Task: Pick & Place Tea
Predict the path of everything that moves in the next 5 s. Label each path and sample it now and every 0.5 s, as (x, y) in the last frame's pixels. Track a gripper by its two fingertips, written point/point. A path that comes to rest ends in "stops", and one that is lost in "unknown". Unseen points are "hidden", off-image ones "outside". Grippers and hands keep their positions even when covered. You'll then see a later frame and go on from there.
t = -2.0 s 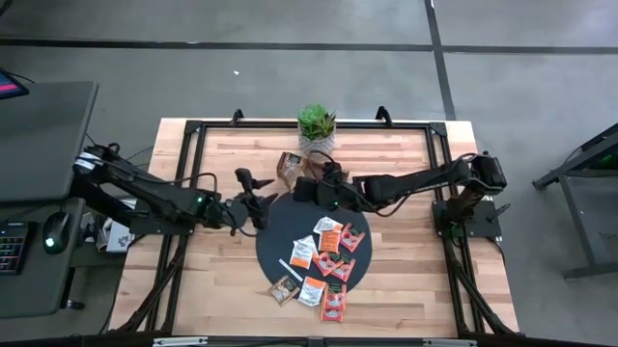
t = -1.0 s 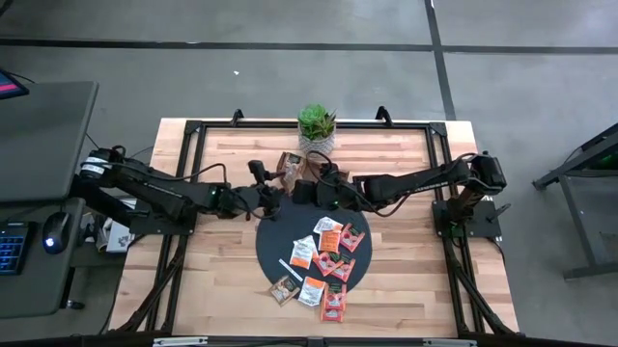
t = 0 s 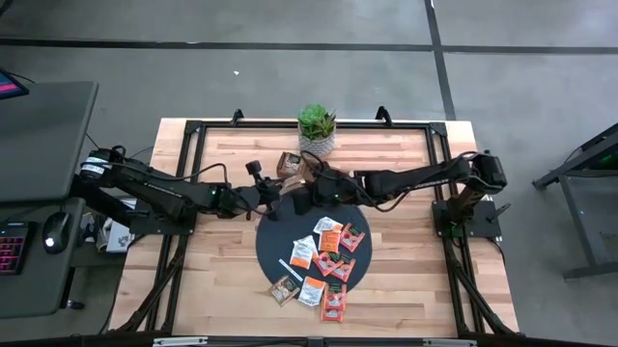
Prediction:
brown tea packet: (292, 185) (296, 189) (300, 193) (302, 196) (302, 197) (303, 198) (306, 199) (307, 201) (309, 204) stops
robot's left gripper: (288, 180)/(288, 180) (292, 189)/(292, 189) (302, 199)/(302, 199) (302, 205)/(302, 205) (302, 209)/(302, 209) (302, 208)/(302, 208) (303, 202)/(303, 205) (303, 194)/(303, 204) (305, 191)/(304, 203) (305, 197)/(304, 203) (304, 203)/(304, 203)
robot's right gripper: (292, 195)/(293, 194) (311, 184)/(316, 176) (321, 201)/(326, 190) (313, 209)/(317, 198) (311, 211)/(314, 201) (312, 206)/(312, 206) (317, 208)/(317, 208) stops

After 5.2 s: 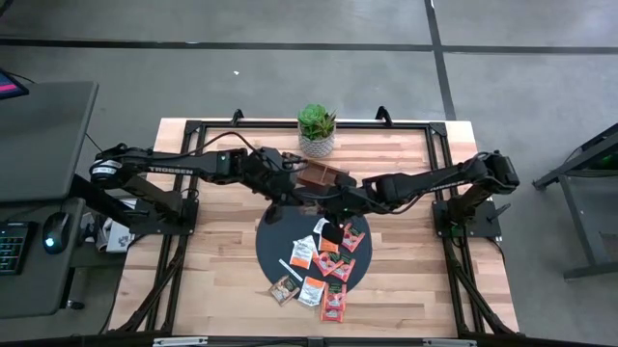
brown tea packet: (308, 208) (303, 193) (298, 177) (293, 165) stops
robot's left gripper: (303, 204)/(303, 204) (289, 186)/(289, 186) (283, 157)/(283, 157) (289, 158)/(289, 158) (287, 157)/(287, 157) (289, 157)/(289, 157) (286, 164)/(286, 164) (286, 161)/(286, 161) (289, 151)/(288, 157) (287, 144)/(287, 148) (280, 179)/(280, 179)
robot's right gripper: (318, 213)/(319, 210) (337, 204)/(342, 192) (341, 210)/(348, 198) (341, 210)/(348, 198) (341, 208)/(348, 197) (341, 208)/(348, 197) (341, 208)/(349, 196) (341, 208)/(349, 196) (341, 208)/(348, 196) (341, 211)/(348, 199) (342, 217)/(347, 204)

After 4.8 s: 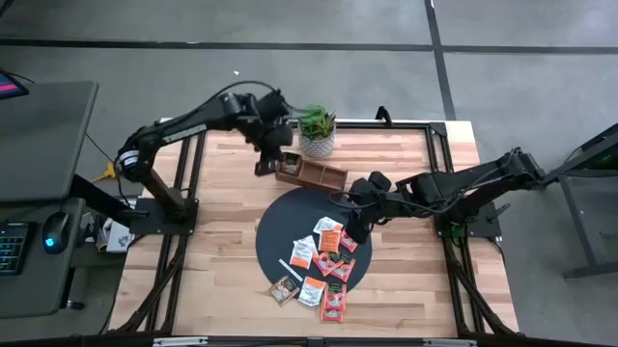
robot's left gripper: (283, 160)/(283, 161) (274, 220)/(274, 220) (276, 275)/(276, 275) (279, 304)/(279, 304) (280, 304)/(280, 304) (278, 295)/(278, 295) stops
robot's right gripper: (342, 214)/(348, 201) (340, 221)/(345, 208) (335, 222)/(340, 208) (323, 243)/(326, 229) (313, 260)/(317, 247) (297, 282)/(302, 272) (292, 279)/(299, 272) (292, 279)/(299, 271) (292, 279)/(299, 272) (290, 284)/(297, 277) (294, 283)/(295, 282)

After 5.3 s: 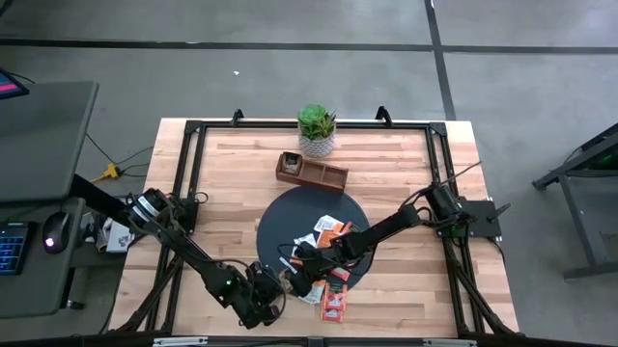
brown tea packet: (286, 282) (284, 281) (286, 271) (306, 242) (331, 215) (330, 208) (329, 202) stops
robot's left gripper: (279, 295)/(279, 295) (271, 291)/(271, 291) (256, 263)/(256, 263) (269, 241)/(270, 242) (307, 203)/(311, 211) (314, 191)/(317, 203) (323, 191)/(325, 205) (325, 190)/(328, 203) (327, 190)/(328, 199) (328, 192)/(329, 196) (329, 193)/(329, 193)
robot's right gripper: (295, 283)/(295, 283) (293, 280)/(293, 280) (291, 274)/(291, 274) (319, 239)/(319, 239) (343, 217)/(343, 217) (342, 205)/(342, 205) (340, 204)/(340, 204) (340, 199)/(340, 199) stops

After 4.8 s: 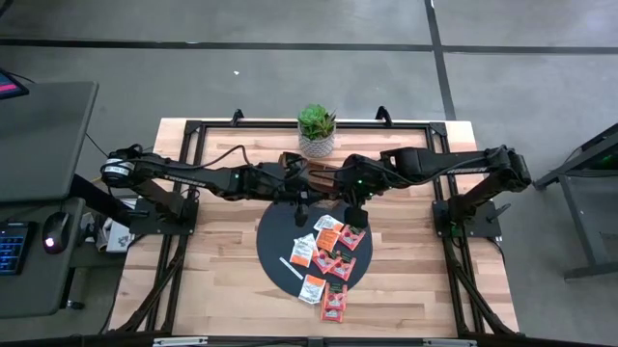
brown tea packet: (329, 200) (324, 197) (307, 176) (294, 161) stops
robot's left gripper: (328, 193)/(329, 194) (327, 191)/(327, 191) (309, 170)/(309, 170) (297, 148)/(297, 148) (293, 152)/(293, 152) (296, 155)/(296, 155) (294, 155)/(294, 155) (293, 153)/(295, 157) (296, 155)/(297, 158) (299, 191)/(299, 191) (297, 247)/(297, 247)
robot's right gripper: (337, 199)/(337, 199) (339, 196)/(340, 191) (354, 196)/(359, 182) (347, 194)/(354, 182) (340, 189)/(348, 177) (338, 189)/(347, 177) (338, 189)/(347, 177) (338, 189)/(346, 177) (334, 197)/(342, 184) (334, 203)/(340, 191) (325, 231)/(330, 217)

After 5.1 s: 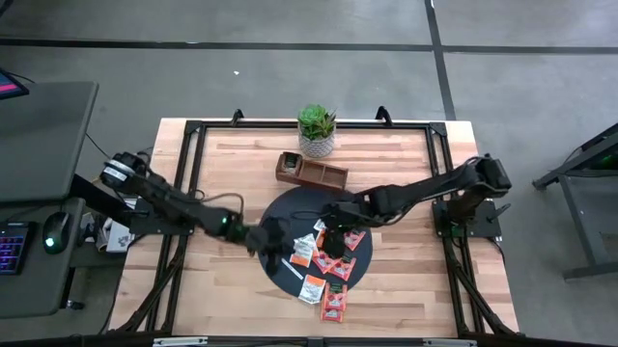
orange and white tea packet: (301, 254) (301, 254) (302, 253) (302, 252) (302, 251) (302, 250) (301, 249) (301, 249) (302, 237) (310, 202) (317, 178)
robot's left gripper: (296, 252)/(296, 252) (299, 267)/(299, 267) (301, 264)/(301, 264) (299, 263)/(299, 263) (298, 262)/(298, 262) (298, 262)/(298, 262) (298, 262)/(299, 262) (300, 268)/(301, 268) (285, 241)/(285, 241) (273, 231)/(273, 231) (282, 227)/(282, 227)
robot's right gripper: (322, 235)/(326, 222) (312, 252)/(315, 239) (311, 247)/(314, 235) (310, 249)/(312, 237) (307, 250)/(308, 240) (307, 251)/(308, 246) (307, 248)/(307, 248) (307, 247)/(307, 247) (310, 234)/(310, 234) (318, 196)/(318, 196) (323, 164)/(323, 164)

